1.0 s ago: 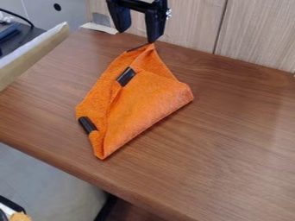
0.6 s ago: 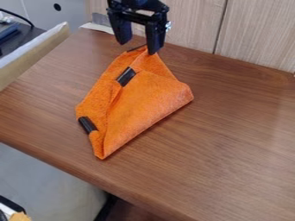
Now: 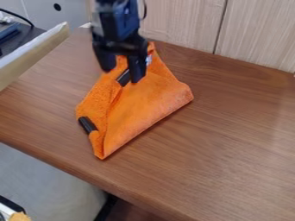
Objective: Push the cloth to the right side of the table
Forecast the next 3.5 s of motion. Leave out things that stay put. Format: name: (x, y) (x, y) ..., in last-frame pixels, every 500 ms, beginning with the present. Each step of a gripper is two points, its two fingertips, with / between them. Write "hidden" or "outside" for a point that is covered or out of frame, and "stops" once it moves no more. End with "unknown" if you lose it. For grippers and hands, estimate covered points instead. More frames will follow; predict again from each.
orange folded cloth: (130, 100) (130, 100) (130, 99) (148, 104) (177, 111) (191, 116) (196, 118) (200, 120)
black robot gripper: (108, 71)/(136, 83) (110, 93)/(135, 106) (111, 99)/(136, 112) (131, 105)/(155, 118) (162, 110)/(186, 125) (176, 106)/(201, 123) (178, 97)/(205, 114) (181, 87)/(209, 105)

